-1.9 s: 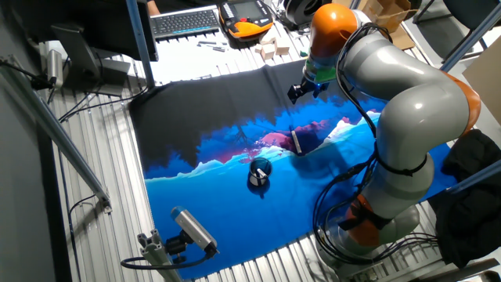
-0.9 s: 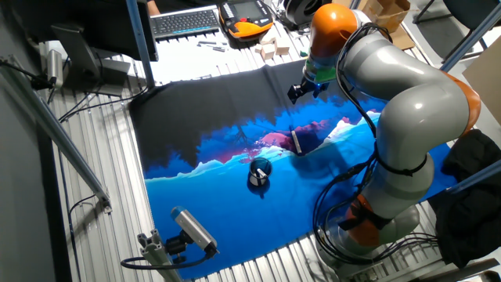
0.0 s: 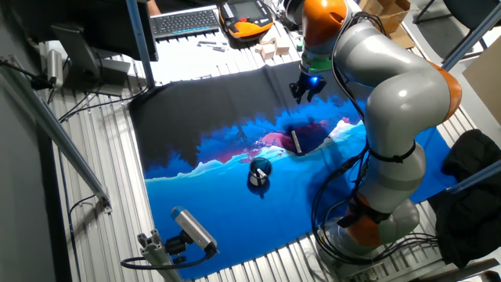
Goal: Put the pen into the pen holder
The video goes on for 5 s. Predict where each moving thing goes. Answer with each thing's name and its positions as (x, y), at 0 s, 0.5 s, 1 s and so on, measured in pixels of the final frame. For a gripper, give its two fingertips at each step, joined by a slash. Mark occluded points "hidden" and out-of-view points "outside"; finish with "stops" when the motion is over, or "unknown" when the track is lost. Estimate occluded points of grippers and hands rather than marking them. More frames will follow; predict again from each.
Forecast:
gripper: (298, 102)/(307, 100) (302, 101)/(303, 101) (302, 101)/(302, 101) (302, 101)/(302, 101) (302, 101)/(302, 101) (302, 101)/(302, 101) (303, 101)/(303, 101) (298, 103)/(305, 102) (292, 112)/(299, 110) (292, 118)/(298, 117) (290, 124)/(297, 123)

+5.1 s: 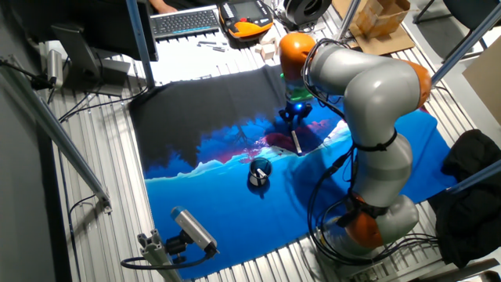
white marker pen with dark cap: (296, 140) (296, 140) (296, 140) (296, 140) (296, 140) (297, 140) (297, 140) (298, 136) (296, 131) (292, 127) (289, 127)

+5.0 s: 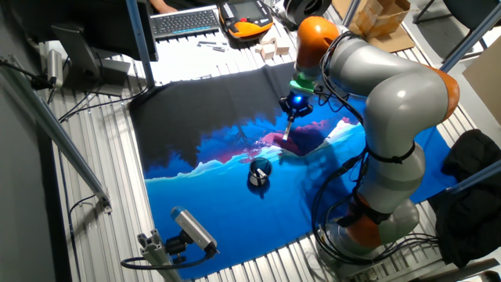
white marker pen with dark cap: (289, 127) (289, 128) (289, 128) (288, 128) (287, 129) (283, 134) (280, 138) (277, 141) (274, 144) (269, 146) (268, 148)
gripper: (288, 119)/(291, 120) (288, 119)/(291, 120) (288, 119)/(291, 120) (289, 119)/(292, 120) (288, 119)/(291, 121) (286, 123)/(288, 124) (283, 126)/(286, 128) (281, 129)/(284, 131) (278, 132)/(280, 133) (274, 134)/(277, 136) (272, 136)/(275, 137)

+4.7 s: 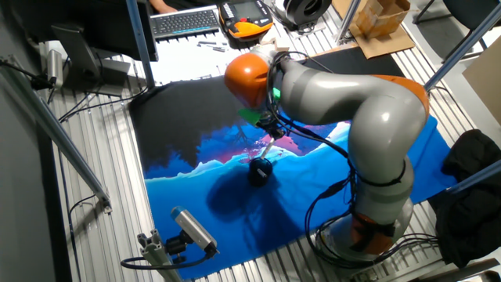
white marker pen with dark cap: (268, 147) (268, 149) (267, 151) (266, 153) (267, 155) (276, 150) stops
gripper: (273, 135)/(275, 137) (271, 137)/(274, 139) (270, 138)/(272, 140) (268, 141)/(270, 143) (265, 146)/(265, 146) (268, 143)/(268, 143) (275, 138)/(277, 139) (275, 136)/(277, 137) (277, 131)/(283, 134) (280, 131)/(286, 135) (282, 135)/(287, 139)

